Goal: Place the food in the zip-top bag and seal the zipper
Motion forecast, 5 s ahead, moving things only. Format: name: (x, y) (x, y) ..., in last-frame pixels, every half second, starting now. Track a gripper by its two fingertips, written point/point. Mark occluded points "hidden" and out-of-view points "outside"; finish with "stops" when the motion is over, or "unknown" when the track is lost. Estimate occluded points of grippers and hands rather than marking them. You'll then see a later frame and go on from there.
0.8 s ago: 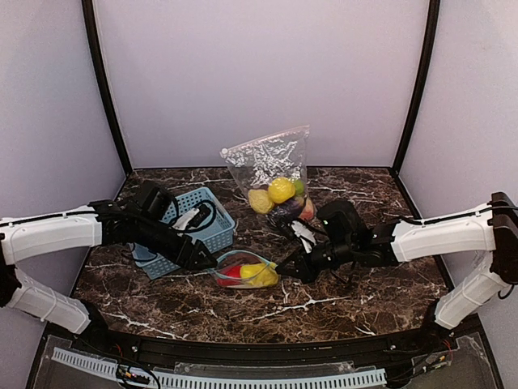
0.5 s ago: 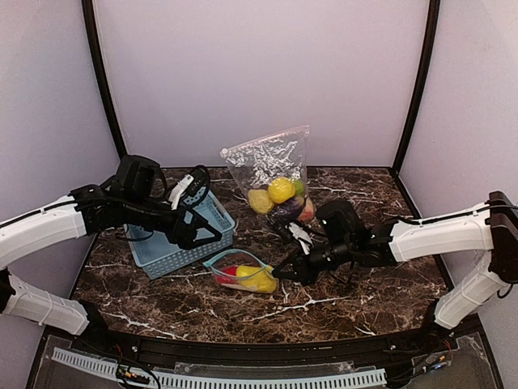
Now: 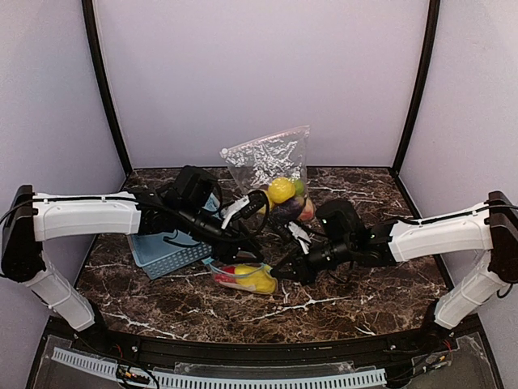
small zip-top bag with blue zipper: (242, 276) (241, 276) (241, 278) (241, 280) (242, 281) (246, 282) (258, 280) (274, 271) (274, 270) (272, 280) (270, 293)
red toy fruit: (227, 275) (227, 276) (226, 279) (226, 282) (228, 282) (230, 284) (243, 288) (260, 280) (258, 279) (253, 285) (251, 300)
yellow oblong toy fruit: (255, 279) (254, 282) (255, 282) (256, 282) (257, 282) (260, 283) (272, 280) (287, 271) (286, 270) (282, 279) (281, 296)
left gripper: (261, 262)/(264, 257) (268, 266)/(271, 262) (269, 269)/(271, 265) (270, 272)/(272, 269) (273, 272)/(275, 269) (274, 272)/(277, 269) (268, 271)/(271, 267) (256, 268)/(258, 265) (251, 266)/(254, 263) (249, 274)/(252, 270) (250, 276)/(253, 273)
right gripper: (270, 271)/(272, 275) (270, 271)/(271, 274) (272, 271)/(274, 274) (275, 272)/(277, 275) (277, 273)/(279, 276) (280, 272)/(281, 275) (293, 261)/(294, 265) (308, 251)/(310, 254) (308, 250)/(312, 254) (294, 246)/(306, 259) (270, 254)/(262, 273)

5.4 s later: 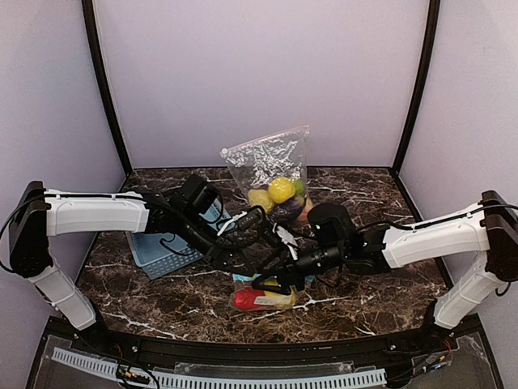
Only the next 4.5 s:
small zip-top bag with blue zipper: (269, 293) (269, 288) (270, 291) (273, 292) (298, 277) (329, 257) (336, 250) (323, 253) (312, 255) (312, 255)
red toy fruit: (249, 299) (246, 289) (246, 289) (248, 291) (278, 273) (317, 249) (331, 240) (325, 241) (320, 242) (320, 242)
yellow oblong toy fruit: (279, 294) (278, 294) (278, 298) (281, 300) (303, 285) (331, 265) (338, 257) (328, 259) (319, 261) (319, 261)
left gripper: (251, 276)/(254, 273) (252, 265)/(256, 260) (253, 267)/(256, 263) (245, 269)/(249, 265) (225, 252)/(229, 248) (203, 231)/(206, 226) (185, 218)/(188, 213) (167, 212)/(171, 206) (149, 206)/(154, 198) (130, 200)/(133, 185)
right gripper: (257, 270)/(253, 284) (249, 274)/(251, 278) (249, 276)/(251, 280) (253, 277)/(255, 281) (282, 262)/(285, 266) (320, 242)/(323, 246) (332, 227)/(335, 233) (325, 213)/(327, 224) (325, 200)/(326, 215) (369, 194)/(371, 211)

